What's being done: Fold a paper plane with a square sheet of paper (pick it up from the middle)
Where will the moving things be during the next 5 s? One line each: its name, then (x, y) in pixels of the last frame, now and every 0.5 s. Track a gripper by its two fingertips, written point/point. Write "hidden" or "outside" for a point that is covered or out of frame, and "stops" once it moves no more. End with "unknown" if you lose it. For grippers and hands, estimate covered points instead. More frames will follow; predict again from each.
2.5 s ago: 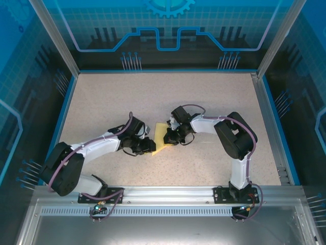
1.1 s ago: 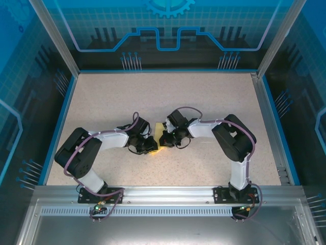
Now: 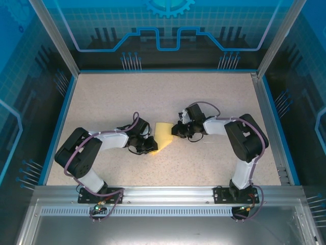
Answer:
robot's left gripper: (155, 151)/(156, 150) (155, 151)/(156, 150) (155, 151)/(156, 150) (155, 151)/(156, 150) (154, 150)/(156, 150) (159, 144)/(162, 143) (164, 146)/(165, 146) (163, 148)/(163, 148) (162, 149)/(162, 149) (157, 153)/(157, 153) (148, 155)/(149, 154)
robot's right gripper: (171, 134)/(172, 134) (164, 141)/(164, 141) (169, 138)/(170, 138) (167, 135)/(168, 135) (163, 141)/(164, 141) stops

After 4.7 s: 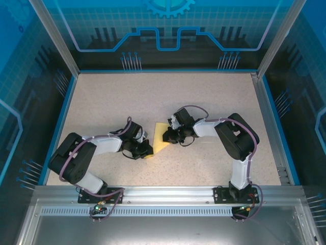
robot's left gripper: (152, 155)/(153, 155) (149, 150)/(151, 148) (155, 143)/(157, 142) (153, 144)/(155, 144) (153, 144)/(160, 144) (152, 149)/(161, 151) (154, 146)/(161, 148) (152, 147)/(157, 148) (154, 147)/(155, 148) (154, 148)/(158, 149) (155, 148)/(158, 149)
robot's right gripper: (163, 141)/(164, 141) (163, 140)/(166, 140) (170, 133)/(175, 135) (166, 137)/(171, 139) (163, 136)/(166, 137) stops

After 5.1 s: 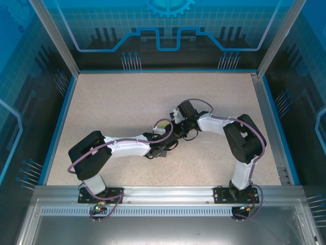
robot's right gripper: (163, 136)/(167, 137) (163, 135)/(167, 136) (165, 126)/(171, 127) (159, 137)/(161, 137) (157, 136)/(160, 136) (158, 136)/(161, 137) (158, 136)/(160, 136) (158, 136)/(161, 137) (155, 135)/(158, 135) stops

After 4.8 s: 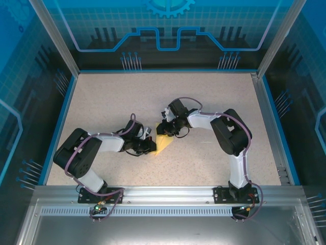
robot's left gripper: (157, 150)/(157, 150) (157, 150)/(157, 150) (156, 151)/(157, 150) (156, 152)/(156, 152) (155, 152)/(155, 152) (155, 154)/(155, 154) (154, 156)/(155, 155) (151, 154)/(153, 153) (158, 145)/(160, 144) (156, 152)/(158, 150) (156, 154)/(158, 153)

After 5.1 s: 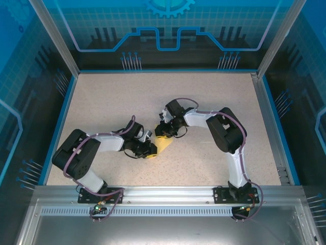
robot's left gripper: (155, 155)/(158, 154) (153, 158)/(155, 157) (157, 145)/(159, 144) (158, 148)/(158, 147) stops
robot's right gripper: (156, 137)/(159, 137) (156, 137)/(159, 137) (156, 137)/(159, 137) (156, 137)/(159, 137) (161, 127)/(163, 127) (157, 136)/(158, 136) (158, 138)/(160, 138) (160, 133)/(161, 133) (163, 127)/(165, 128) (167, 120)/(169, 120) (167, 116)/(168, 116)

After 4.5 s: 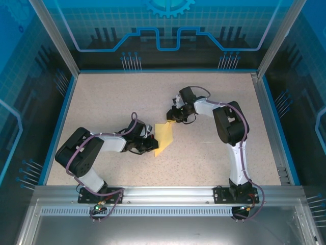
robot's right gripper: (167, 120)/(169, 121) (167, 116)/(168, 116) (162, 139)/(162, 139) (160, 142)/(160, 142) (161, 143)/(161, 143) (161, 143)/(161, 143) (160, 142)/(160, 142) (160, 138)/(160, 138) (164, 128)/(164, 128) (169, 121)/(170, 121) (160, 132)/(161, 132)

